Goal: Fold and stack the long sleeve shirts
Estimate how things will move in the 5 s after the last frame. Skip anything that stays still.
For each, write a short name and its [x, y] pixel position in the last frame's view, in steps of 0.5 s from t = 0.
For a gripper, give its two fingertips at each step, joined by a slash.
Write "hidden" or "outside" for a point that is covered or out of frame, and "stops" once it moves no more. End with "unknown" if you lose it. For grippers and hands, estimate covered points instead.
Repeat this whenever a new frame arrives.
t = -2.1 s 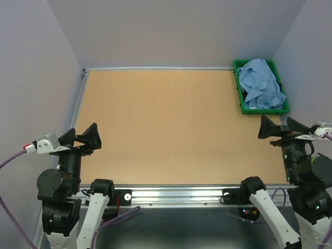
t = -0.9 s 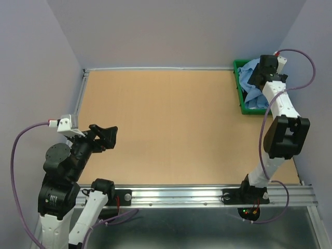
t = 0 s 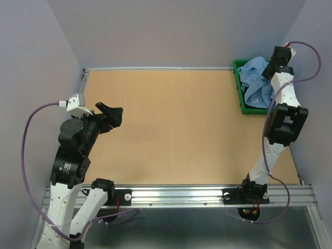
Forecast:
light blue long sleeve shirt: [259, 82] [255, 66] [221, 63] [171, 98] [169, 101] [168, 105] [168, 106] [168, 106] [167, 104] [168, 95] [158, 112]
robot's left gripper: [106, 113]/[122, 108] [107, 111]/[123, 106] [102, 112]/[119, 107] [98, 114]/[115, 108] [111, 118]/[126, 113] [131, 131]/[145, 127] [142, 129]/[157, 127] [132, 127]/[148, 125] [121, 114]/[139, 111] [97, 104]/[116, 98] [85, 113]/[103, 105]
robot's right gripper: [269, 75]/[269, 75] [268, 45]/[268, 45] [216, 19]/[216, 19] [151, 117]/[161, 111] [189, 103]/[204, 102] [193, 122]/[208, 123] [211, 113]/[225, 117] [212, 113]/[215, 114] [215, 76]/[215, 76] [146, 78]/[146, 78] [148, 163]/[148, 163]

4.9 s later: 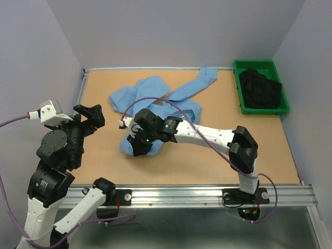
light blue long sleeve shirt: [158, 109] [157, 119] [157, 119] [157, 119] [157, 119] [157, 119] [157, 119] [157, 119] [156, 121] [153, 125] [153, 125]
robot's left gripper: [82, 112]/[101, 104] [105, 110]/[124, 104] [132, 111]/[149, 109] [135, 107]/[151, 108] [146, 97]/[160, 100] [147, 104]/[158, 108] [148, 106]/[148, 106] [136, 87]/[136, 87] [136, 112]/[136, 112] [124, 121]/[124, 121] [123, 110]/[135, 107]
robot's right gripper: [135, 155]/[135, 155] [168, 164]/[171, 157] [176, 127]/[188, 123] [173, 118]/[185, 118] [191, 118]/[203, 121] [196, 120]/[208, 122] [197, 123]/[209, 125] [197, 123]/[209, 125] [195, 126]/[207, 128] [189, 129]/[201, 128] [168, 120]/[180, 118]

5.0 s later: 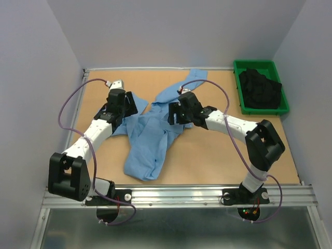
light blue long sleeve shirt: [153, 125] [152, 124] [149, 123] [145, 122] [155, 127] [160, 128] [159, 128] stops
robot's left gripper: [124, 110]/[135, 107] [129, 120]/[139, 120] [123, 118]/[133, 118] [112, 119]/[121, 115] [118, 134]/[124, 128] [111, 132]/[119, 123] [129, 107]/[141, 104] [131, 116]/[141, 116] [136, 115]/[138, 115] [126, 117]/[129, 117] [114, 122]/[123, 120]
robot's right gripper: [168, 120]/[180, 118] [161, 121]/[169, 120] [171, 121]/[171, 121] [182, 122]/[182, 122] [201, 129]/[201, 129] [202, 125]/[211, 128] [187, 118]/[197, 117] [181, 126]/[191, 124] [182, 127]/[191, 125] [182, 127]/[192, 125] [185, 131]/[195, 130]

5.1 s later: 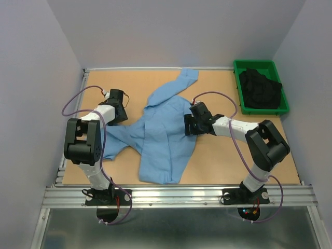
light blue long sleeve shirt: [158, 130] [159, 131] [161, 130] [165, 117] [167, 126] [169, 131] stops
robot's left gripper: [114, 123]/[122, 120] [108, 131]/[117, 125] [121, 131]/[121, 131] [133, 94]/[133, 94] [123, 135]/[125, 131] [110, 131]/[117, 119] [118, 124]/[130, 116] [117, 126]/[128, 122] [120, 125]/[123, 124] [116, 127]/[116, 127] [105, 138]/[105, 138]
robot's right gripper: [186, 132]/[196, 131] [187, 131]/[197, 130] [188, 130]/[198, 130] [196, 126]/[205, 128] [196, 128]/[206, 129] [179, 131]/[189, 128] [176, 134]/[185, 132] [178, 134]/[187, 132] [180, 136]/[189, 134] stops

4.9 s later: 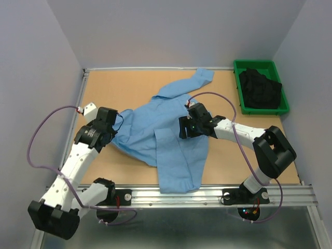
light blue long sleeve shirt: [168, 132] [164, 134] [163, 135] [163, 135] [168, 136] [169, 137] [169, 137] [165, 136] [166, 139] stops
robot's left gripper: [107, 135]/[107, 135] [97, 155]/[107, 145] [100, 137]/[114, 126] [116, 120]/[130, 114] [118, 110]/[132, 105] [126, 104]/[140, 102] [134, 112]/[137, 111] [106, 107]/[106, 107] [88, 128]/[101, 117] [104, 116]/[119, 107] [120, 132]/[132, 124]
robot's right gripper: [180, 136]/[189, 134] [185, 131]/[197, 130] [192, 119]/[204, 119] [195, 127]/[204, 128] [205, 135]/[215, 137] [206, 136]/[216, 138] [206, 136]/[216, 138] [206, 136]/[216, 138] [205, 126]/[216, 128] [197, 116]/[205, 116] [200, 123]/[207, 124]

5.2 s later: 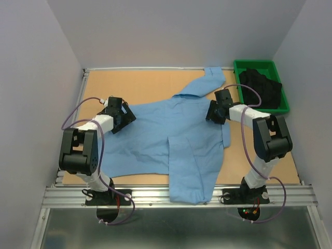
light blue long sleeve shirt: [169, 137] [171, 131] [171, 131] [171, 131] [171, 131] [171, 131] [171, 131] [171, 130] [171, 129] [172, 130] [172, 132]
robot's left gripper: [120, 128]/[133, 120] [120, 112]/[133, 104] [112, 116]/[125, 109] [117, 97]/[126, 92] [121, 98]/[129, 93] [123, 98]/[130, 93] [118, 97]/[125, 92] [111, 98]/[117, 92] [101, 96]/[113, 85] [119, 135]/[129, 127] [117, 142]/[126, 134]
robot's right gripper: [208, 119]/[215, 122] [213, 115]/[222, 119] [200, 119]/[208, 120] [194, 129]/[203, 129] [194, 120]/[203, 121] [194, 105]/[201, 107] [198, 102]/[204, 105] [200, 100]/[207, 104] [201, 97]/[209, 99] [202, 120]/[211, 122] [207, 123]/[216, 124]

